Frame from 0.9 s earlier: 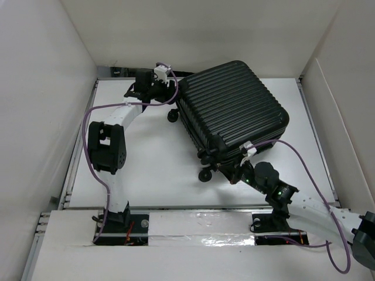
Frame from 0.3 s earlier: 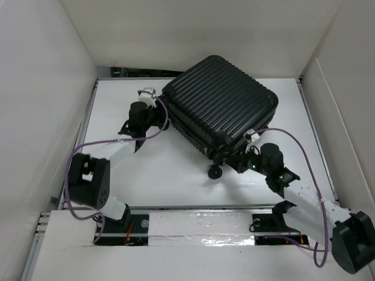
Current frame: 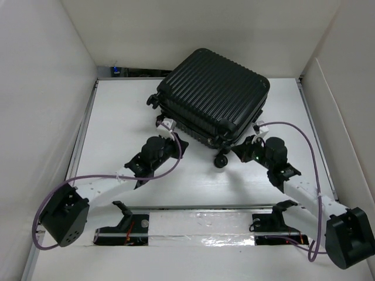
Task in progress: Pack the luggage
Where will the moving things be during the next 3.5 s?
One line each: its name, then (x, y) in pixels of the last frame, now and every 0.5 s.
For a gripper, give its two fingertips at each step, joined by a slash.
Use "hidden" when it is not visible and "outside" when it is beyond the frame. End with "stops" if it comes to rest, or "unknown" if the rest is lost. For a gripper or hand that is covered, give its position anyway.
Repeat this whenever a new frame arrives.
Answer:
robot's left gripper: (186, 141)/(188, 142) (206, 146)/(218, 153) (221, 141)/(230, 147) (232, 142)/(240, 145) (237, 137)/(245, 138) (238, 133)/(245, 133) (223, 134)/(238, 134) (169, 117)/(185, 117)
robot's right gripper: (231, 147)/(231, 147) (228, 152)/(228, 152) (229, 152)/(229, 152) (224, 153)/(224, 153) (219, 147)/(219, 147) (213, 140)/(213, 140) (196, 167)/(208, 166) (190, 169)/(205, 161)

